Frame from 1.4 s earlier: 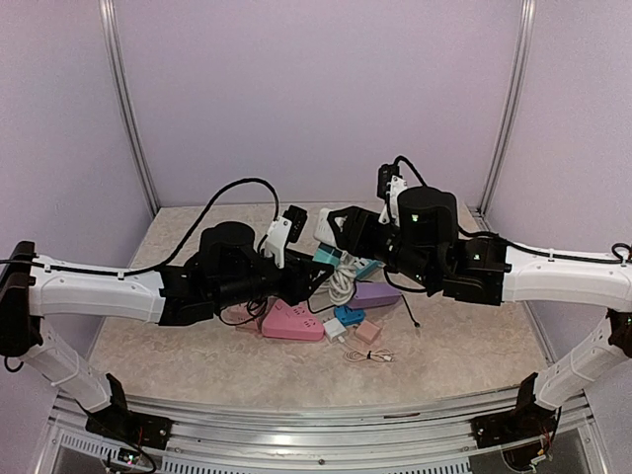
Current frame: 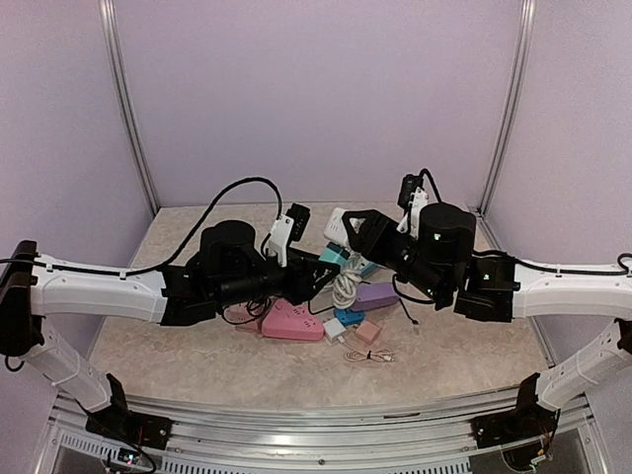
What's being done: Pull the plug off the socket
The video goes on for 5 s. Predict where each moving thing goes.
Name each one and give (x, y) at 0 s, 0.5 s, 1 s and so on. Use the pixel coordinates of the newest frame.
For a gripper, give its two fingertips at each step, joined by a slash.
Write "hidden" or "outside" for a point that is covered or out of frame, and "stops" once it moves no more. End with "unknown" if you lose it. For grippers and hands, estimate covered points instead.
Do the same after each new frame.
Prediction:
white cube socket: (341, 228) (341, 229) (341, 229) (342, 229) (346, 227) (362, 221) (384, 214) (396, 212) (391, 217) (388, 220) (359, 227)
teal charger plug with black cable: (334, 257) (334, 257) (335, 258) (336, 257) (335, 257) (325, 257) (301, 262) (287, 274) (295, 293) (308, 302) (327, 301)
white plug with bundled cord: (347, 281) (347, 282) (347, 282) (348, 282) (353, 280) (367, 274) (385, 268) (396, 266) (394, 271) (396, 273) (372, 274)
purple power strip: (370, 295) (370, 295) (370, 295) (371, 295) (374, 295) (384, 290) (390, 287) (396, 284) (402, 283) (407, 281) (390, 285)
robot's left gripper: (323, 261)/(337, 268) (327, 264)/(340, 271) (325, 262)/(337, 268) (326, 264)/(338, 269) (324, 263)/(336, 270) (316, 261)/(326, 269) (282, 265)/(294, 269) (276, 281)/(289, 282) (282, 298)/(296, 301) (276, 297)/(303, 302) (274, 249)/(303, 253)
robot's right gripper: (349, 214)/(369, 225) (348, 213)/(370, 224) (347, 214)/(368, 224) (354, 219)/(373, 231) (352, 212)/(374, 224) (366, 207)/(390, 217) (384, 201)/(408, 211) (397, 201)/(421, 211) (391, 204)/(415, 213) (390, 206)/(415, 214) (363, 216)/(385, 217)

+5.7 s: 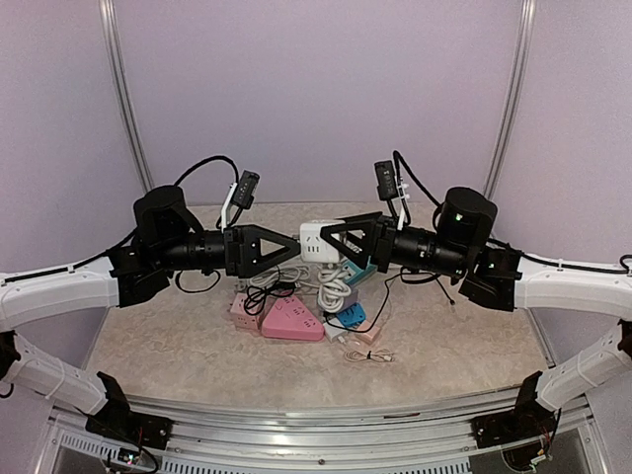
white cube socket: (321, 241) (315, 240) (313, 240) (314, 236) (313, 235) (307, 239) (288, 246) (282, 251) (283, 248) (287, 250) (291, 250)
teal charger plug with black cable: (326, 301) hidden hidden hidden hidden hidden (311, 296) (311, 296) (311, 296) hidden hidden
white plug with bundled cord: (333, 284) (323, 286) (319, 287) (319, 284) (317, 283) (307, 289) (296, 293) (292, 301) (290, 298) (297, 300) (301, 302)
purple power strip: (343, 299) (332, 303) (329, 304) (329, 303) (327, 303) (323, 304) (319, 307) (316, 311) stops
robot's left gripper: (296, 243)/(299, 248) (310, 258)/(310, 260) (315, 255)/(314, 256) (316, 249)/(315, 249) (316, 248)/(315, 249) (307, 252)/(308, 251) (290, 264)/(278, 262) (285, 267)/(268, 266) (287, 264)/(268, 262) (289, 264)/(270, 264) (294, 266)/(276, 265)
robot's right gripper: (323, 231)/(333, 224) (319, 228)/(325, 223) (317, 229)/(322, 225) (318, 226)/(323, 221) (320, 224)/(325, 220) (337, 218)/(348, 213) (336, 262)/(344, 242) (293, 293)/(301, 271) (285, 284)/(292, 267) (287, 271)/(293, 260) (292, 261)/(294, 257)

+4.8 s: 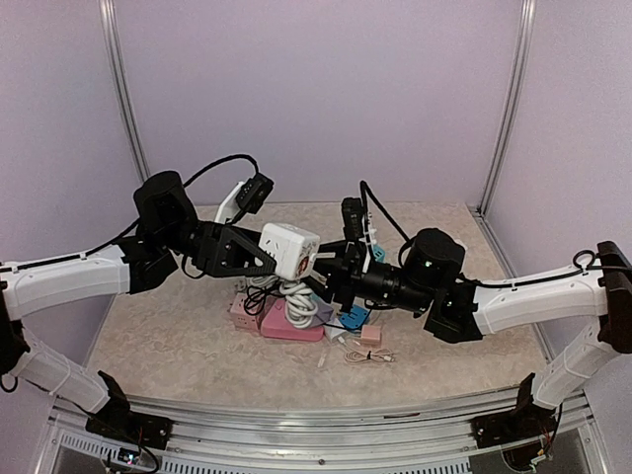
white cube socket: (289, 250) (293, 251) (303, 244) (314, 233) (318, 230) (315, 234) (311, 241) (312, 244) (312, 249) (310, 256) (304, 262)
white plug with bundled cord: (300, 300) (303, 305) (306, 297) (310, 285) (310, 278) (307, 277) (303, 280) (302, 280) (303, 282) (308, 291) (311, 301)
purple power strip: (316, 310) (316, 312) (313, 310) (309, 307) (306, 305) (304, 304) (302, 303) (301, 302) (301, 304) (307, 308) (313, 313)
robot's left gripper: (293, 267)/(274, 267) (292, 265)/(277, 263) (273, 240)/(279, 240) (275, 239)/(296, 229) (290, 241)/(311, 220) (300, 241)/(316, 210) (307, 249)/(321, 215) (310, 248)/(319, 221) (310, 250)/(317, 227) (307, 257)/(314, 238) (304, 261)/(310, 241)
robot's right gripper: (291, 262)/(297, 253) (295, 262)/(298, 258) (335, 248)/(340, 245) (341, 241)/(347, 239) (340, 243)/(347, 241) (336, 245)/(343, 242) (334, 247)/(341, 244) (335, 247)/(342, 244) (336, 252)/(342, 249) (331, 262)/(337, 258) (329, 268)/(335, 263)

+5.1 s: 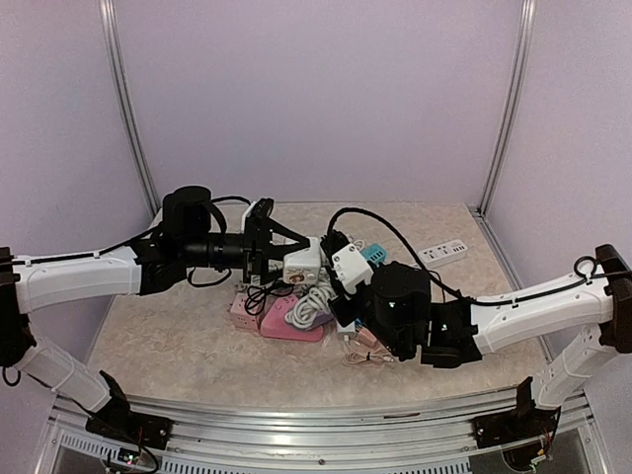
white cube socket: (302, 263) (295, 261) (289, 260) (286, 258) (285, 257) (282, 263) (278, 263) (272, 265) (265, 272) (258, 279) (256, 280)
white plug with bundled cord: (311, 302) (313, 302) (313, 301) (311, 299) (308, 297) (308, 301) (303, 301) (299, 302) (295, 306) (290, 309) (288, 310)
robot's left gripper: (301, 262)/(307, 242) (295, 261)/(298, 242) (294, 261)/(296, 243) (290, 257)/(291, 237) (289, 257)/(290, 237) (285, 265)/(288, 248) (282, 264)/(285, 246) (277, 266)/(280, 248) (272, 262)/(274, 253) (269, 275)/(265, 270) (268, 274)/(263, 270)
robot's right gripper: (327, 269)/(333, 264) (319, 269)/(326, 264) (319, 271)/(325, 266) (312, 267)/(319, 263) (310, 266)/(317, 261) (310, 277)/(315, 271) (306, 277)/(311, 271) (299, 281)/(306, 273) (295, 296)/(314, 264) (286, 300)/(301, 274) (278, 303)/(290, 282)

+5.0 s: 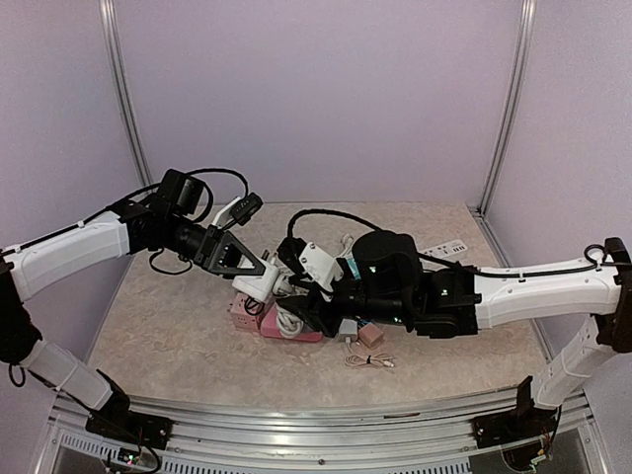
white cube socket: (256, 280) (255, 281) (256, 290) (255, 292) (255, 294) (254, 290) (252, 277) (248, 266) (223, 280) (201, 301) (202, 313)
white plug with bundled cord: (288, 310) (287, 313) (290, 320) (291, 321) (291, 322) (292, 322) (295, 320) (300, 316) (316, 295) (334, 279) (350, 287)
purple power strip: hidden hidden hidden hidden hidden hidden hidden hidden hidden (365, 297) (391, 290)
blue square adapter: (365, 313) hidden hidden hidden hidden hidden hidden hidden hidden (384, 314) (385, 315)
robot's left gripper: (268, 274)/(263, 270) (267, 275)/(263, 270) (267, 286)/(262, 281) (271, 285)/(269, 280) (268, 280)/(267, 275) (263, 290)/(260, 285) (259, 273)/(260, 269) (253, 259)/(256, 255) (220, 265)/(231, 256) (193, 303)/(207, 290) (193, 315)/(208, 302)
robot's right gripper: (278, 303)/(290, 282) (280, 298)/(285, 288) (282, 309)/(286, 298) (288, 306)/(292, 296) (285, 304)/(290, 295) (281, 314)/(284, 304) (288, 303)/(294, 294) (292, 303)/(298, 294) (322, 262)/(329, 256) (340, 258)/(348, 254) (349, 269)/(356, 267)

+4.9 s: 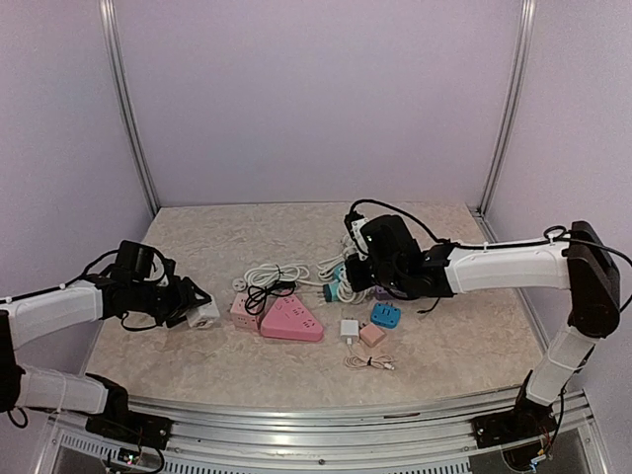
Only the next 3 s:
white plug with bundled cord: (350, 286) (351, 290) (352, 295) (346, 301) (341, 306) stops
purple power strip: (389, 290) (395, 289) (402, 289) (405, 289) stops
robot's left gripper: (194, 312)/(209, 298) (192, 316)/(210, 305) (192, 318)/(218, 305) (182, 297)/(212, 282) (130, 254)/(155, 236) (98, 262)/(125, 247) (99, 260)/(129, 249)
robot's right gripper: (348, 264)/(355, 262) (346, 271)/(361, 267) (340, 267)/(377, 259) (352, 246)/(388, 238) (415, 241)/(447, 239) (470, 242)/(502, 242) (475, 245)/(509, 244)

